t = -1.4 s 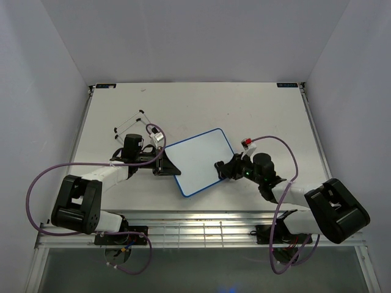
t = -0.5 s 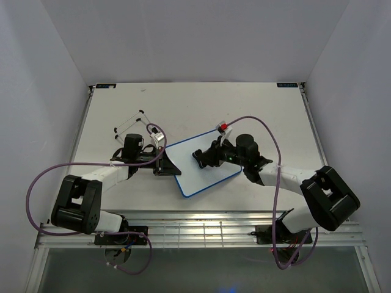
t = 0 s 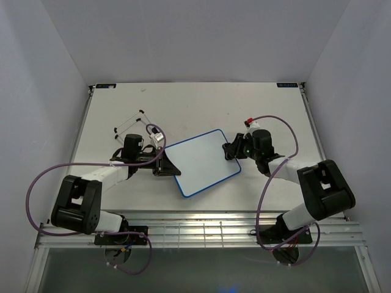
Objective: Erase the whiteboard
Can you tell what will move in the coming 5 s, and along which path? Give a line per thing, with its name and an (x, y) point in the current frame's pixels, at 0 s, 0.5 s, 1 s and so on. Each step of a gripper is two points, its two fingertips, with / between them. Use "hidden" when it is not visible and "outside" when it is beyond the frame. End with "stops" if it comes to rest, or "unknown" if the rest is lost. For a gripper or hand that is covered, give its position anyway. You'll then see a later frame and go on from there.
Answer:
blue-framed whiteboard: (202, 162) (195, 144) (188, 125) (180, 108) (177, 109) (164, 99) (153, 109) (144, 115) (142, 115) (143, 119) (144, 123)
black bone-shaped eraser: (228, 151) (235, 154) (241, 156) (247, 157) stops
robot's left gripper: (181, 173)/(181, 173) (176, 163)/(177, 163) (169, 138)/(170, 138) (163, 131)/(164, 131) (160, 129)/(160, 129) (146, 118)/(147, 118) (132, 126)/(132, 127) (122, 132)/(123, 132) (121, 132)/(122, 133) (122, 138)/(123, 138) (122, 137)/(123, 138)
robot's right gripper: (227, 148)/(230, 148) (252, 141)/(256, 142) (249, 154)/(259, 156) (248, 152)/(263, 155) (246, 147)/(261, 149) (243, 150)/(257, 150) (239, 152)/(252, 151) (235, 155)/(248, 154) stops

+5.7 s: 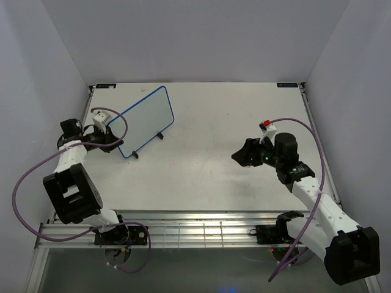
blue-framed whiteboard: (142, 122) (140, 123) (139, 122) (136, 122) (132, 125) (128, 129) stops
robot's left gripper: (120, 141)/(121, 141) (117, 142)/(117, 142) (115, 142)/(116, 142) (109, 142)/(114, 143) (95, 143)/(104, 143) (81, 140)/(94, 141) (60, 121)/(82, 114) (83, 121)/(106, 112) (96, 146)/(121, 144) (84, 154)/(110, 147) (85, 153)/(110, 146)
robot's right gripper: (232, 155)/(244, 153) (232, 155)/(244, 152) (232, 155)/(244, 152) (231, 155)/(243, 152) (231, 155)/(242, 152) (231, 154)/(243, 151) (232, 154)/(245, 150) (248, 142)/(266, 141) (262, 154)/(283, 152) (276, 152)/(299, 152) (278, 151)/(302, 151)

